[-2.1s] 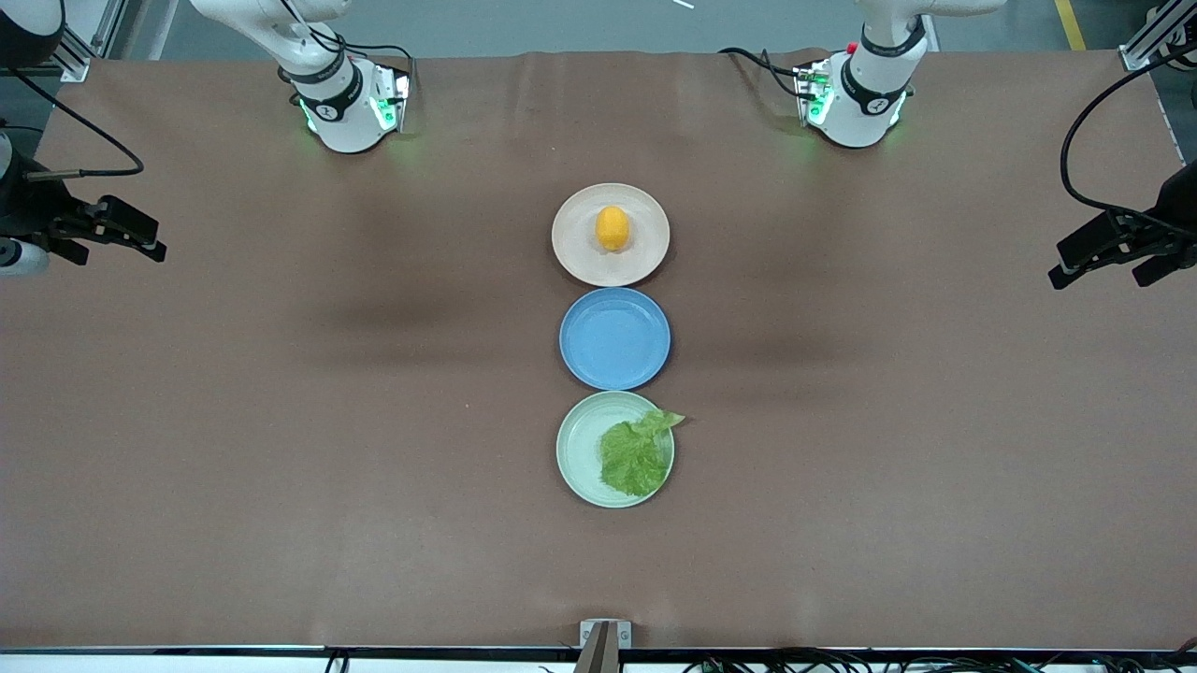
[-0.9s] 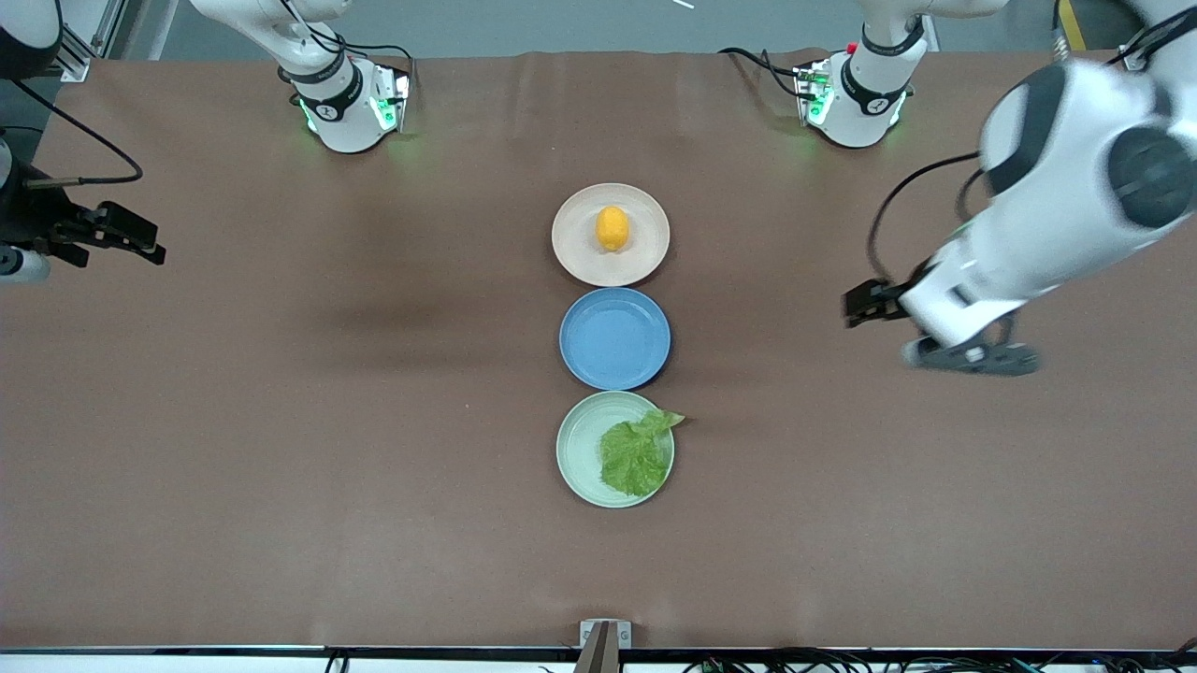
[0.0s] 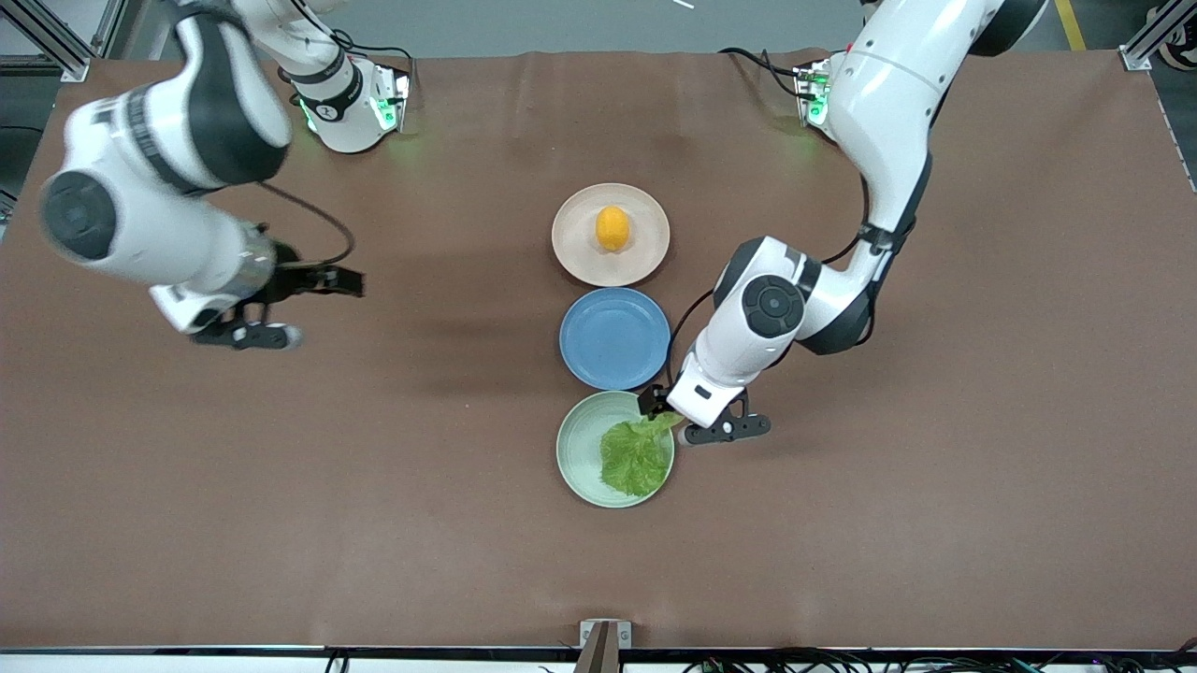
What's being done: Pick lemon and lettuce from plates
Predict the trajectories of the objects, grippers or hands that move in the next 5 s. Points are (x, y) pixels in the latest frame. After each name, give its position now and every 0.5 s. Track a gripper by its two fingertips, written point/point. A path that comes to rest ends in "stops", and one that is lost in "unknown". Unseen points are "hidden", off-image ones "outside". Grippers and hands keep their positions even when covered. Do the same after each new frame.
yellow lemon: (612, 228) (612, 228) (612, 228) (612, 228) (612, 228) (603, 235) (542, 268) (415, 332) (335, 385) stops
green lettuce leaf: (636, 454) (636, 454) (636, 454) (636, 454) (636, 454) (642, 452) (693, 429) (783, 385) (845, 348) stops
robot's left gripper: (650, 417)/(701, 410) (631, 441)/(680, 435) (629, 448)/(675, 443) (633, 448)/(664, 445) (636, 447)/(656, 444) (646, 452)/(648, 452) (696, 433)/(697, 432) (814, 378)/(815, 378) (862, 344)/(862, 344) (862, 340)/(863, 340) (856, 343)/(874, 346)
robot's right gripper: (303, 287)/(360, 290) (496, 218)/(549, 226) (574, 203)/(620, 209) (591, 215)/(637, 222) (587, 225)/(631, 230) (594, 228)/(625, 232) (537, 253)/(573, 260) (371, 334)/(408, 339) (317, 382)/(351, 385) stops

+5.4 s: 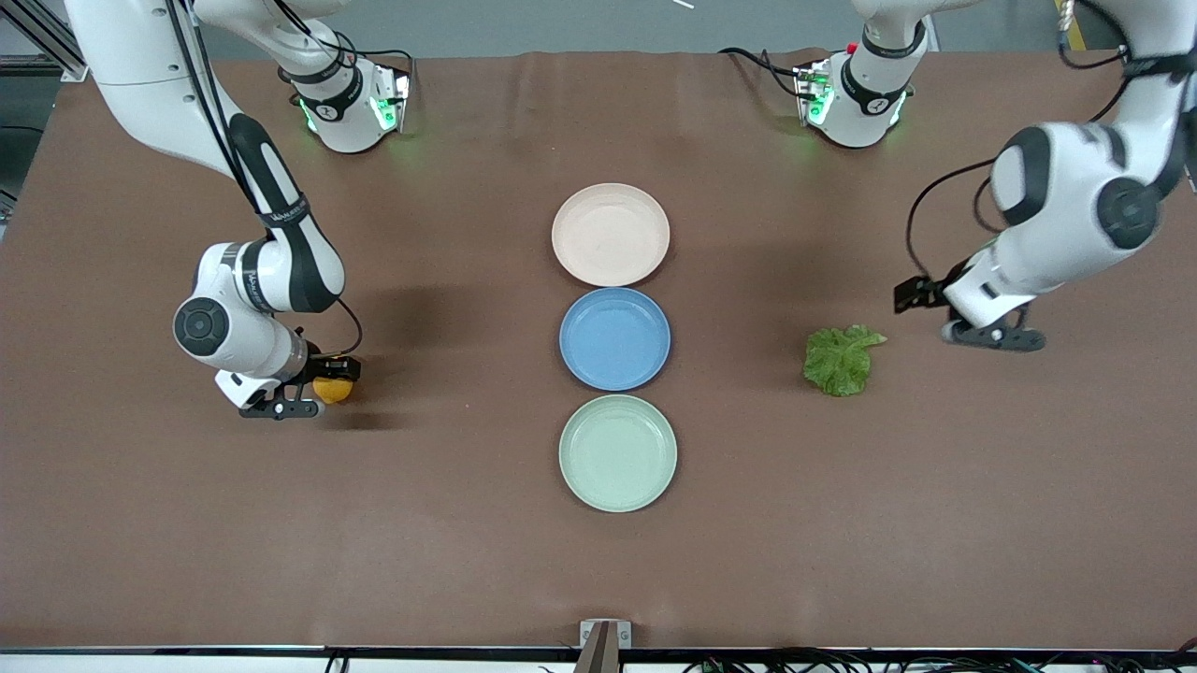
robot's left gripper: (902, 307)/(952, 312) (987, 237)/(1055, 244) (1036, 220)/(1113, 223) (1053, 221)/(1133, 223) (1055, 234)/(1133, 235) (1053, 234)/(1132, 236) (1039, 233)/(1118, 237) stops
robot's right gripper: (313, 376)/(350, 376) (280, 386)/(332, 384) (170, 352)/(235, 349) (135, 353)/(206, 350) (138, 342)/(208, 339) (124, 303)/(194, 300) (115, 263)/(184, 261) (116, 244)/(187, 241) (111, 242)/(182, 239) (109, 246)/(180, 244) (116, 264)/(186, 261)

